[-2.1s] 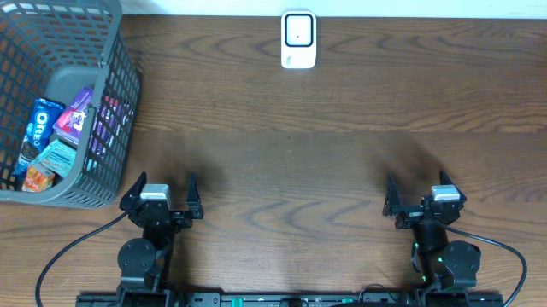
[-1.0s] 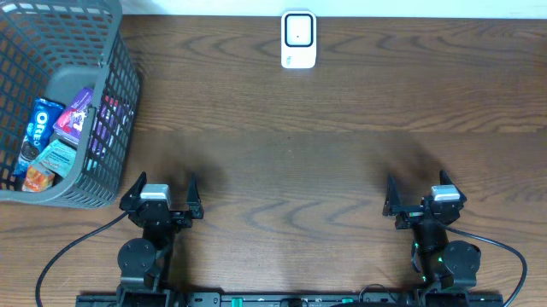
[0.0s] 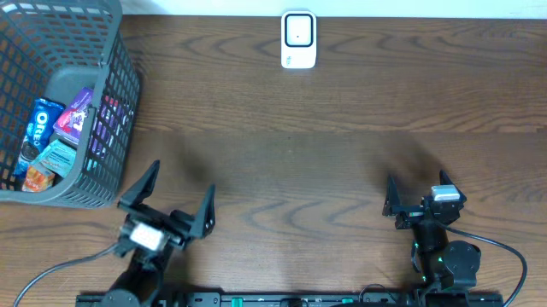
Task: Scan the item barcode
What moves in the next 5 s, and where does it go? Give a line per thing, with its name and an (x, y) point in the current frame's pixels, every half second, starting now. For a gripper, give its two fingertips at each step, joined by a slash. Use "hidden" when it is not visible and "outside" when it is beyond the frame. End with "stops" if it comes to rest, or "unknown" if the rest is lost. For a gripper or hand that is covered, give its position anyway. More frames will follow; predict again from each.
left gripper: (158, 160)/(213, 184) (113, 121)/(181, 132) (106, 67)/(175, 74) (72, 58)/(122, 70) (39, 48)/(68, 65) (18, 47)/(31, 67) (46, 75)/(60, 92) (53, 80)/(63, 94) (66, 90)/(67, 110) (79, 100)/(71, 126) (83, 106)/(74, 129)

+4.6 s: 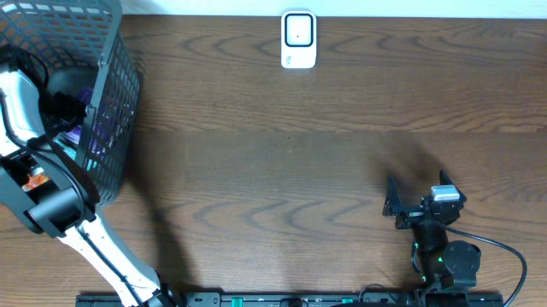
purple Carefree package: (91, 120) (91, 120) (77, 103) (57, 67) (110, 44) (275, 61) (334, 120) (325, 133) stops
left gripper: (82, 102)/(72, 130) (83, 107)/(75, 129) (66, 95)/(61, 112) (41, 69)/(38, 83) (93, 55)/(90, 73) (248, 49)/(248, 65) (322, 96)/(320, 109) (329, 92)/(329, 116) (176, 49)/(181, 77) (74, 50)/(73, 77) (65, 99)/(48, 121)

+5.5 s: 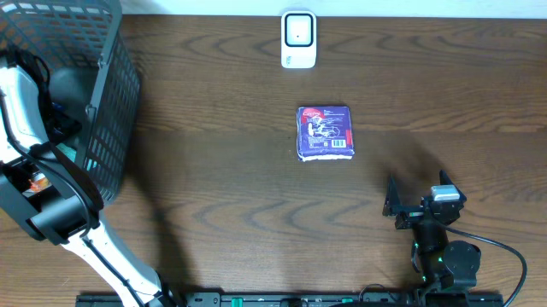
purple Carefree package: (325, 133) (325, 133) (325, 133) (325, 133) (325, 133) (325, 133) (325, 133) (325, 133) (328, 134) (337, 135) (339, 136)
teal packet: (58, 159) hidden hidden hidden hidden (116, 46) (245, 94) (279, 127) (286, 131) (294, 136) (296, 136)
left gripper: (79, 125)/(58, 143) (77, 133)/(58, 150) (76, 142)/(58, 157) (78, 113)/(68, 129) (82, 76)/(79, 93) (120, 53)/(123, 70) (250, 91)/(247, 106) (289, 117)/(281, 132) (294, 117)/(288, 134) (298, 106)/(293, 129) (206, 102)/(197, 125)

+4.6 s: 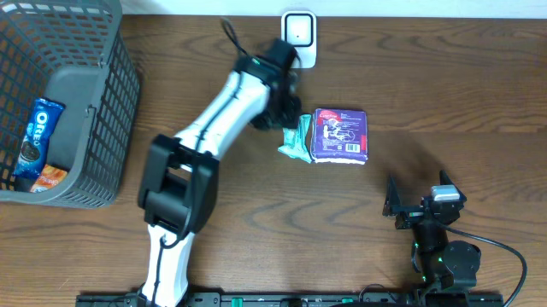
small orange packet: (48, 179) (48, 179) (48, 179) (48, 179) (48, 179) (48, 179) hidden hidden (138, 49) (214, 87) (260, 130)
left gripper: (298, 104)/(294, 128) (183, 102)/(173, 125) (68, 99)/(52, 122) (59, 123)/(41, 143) (67, 146)/(46, 163) (66, 158)/(47, 172) (64, 157)/(48, 170) (64, 126)/(51, 140) (122, 62)/(120, 82) (224, 84)/(219, 104) (271, 123)/(255, 135)

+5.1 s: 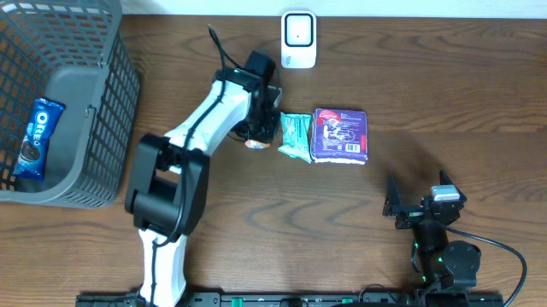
blue Oreo pack: (38, 138) (38, 138) (38, 138) (38, 138) (38, 138) (38, 138) (38, 138) (38, 138) (43, 134) (50, 130) (27, 72)
left gripper: (270, 131)/(251, 140) (287, 131)/(256, 137) (247, 91)/(227, 108) (178, 31)/(181, 65) (59, 57)/(68, 82) (71, 98)/(54, 114) (79, 115)/(55, 129) (72, 118)/(47, 133) (64, 127)/(42, 139) (63, 133)/(48, 142) (38, 75)/(27, 85)

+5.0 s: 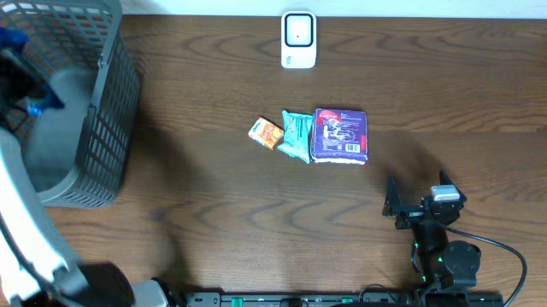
blue Oreo pack: (27, 72) (109, 36) (178, 76) (211, 106) (237, 117) (245, 117) stops
left gripper: (38, 75)/(27, 85) (109, 36)/(111, 56) (188, 75)/(186, 96) (222, 101)/(210, 110) (249, 110)/(229, 117) (228, 92)/(219, 111) (177, 63)/(191, 101) (175, 76)/(190, 113) (174, 81)/(189, 118) stops
right gripper: (391, 175)/(443, 171) (391, 175)/(443, 171) (391, 175)/(443, 171) (391, 175)/(443, 171) (391, 175)/(443, 171) (391, 175)/(443, 171) (391, 175)/(443, 171) (391, 175)/(443, 171) (391, 175)/(443, 171) (390, 177)/(436, 167) (388, 182)/(426, 161)

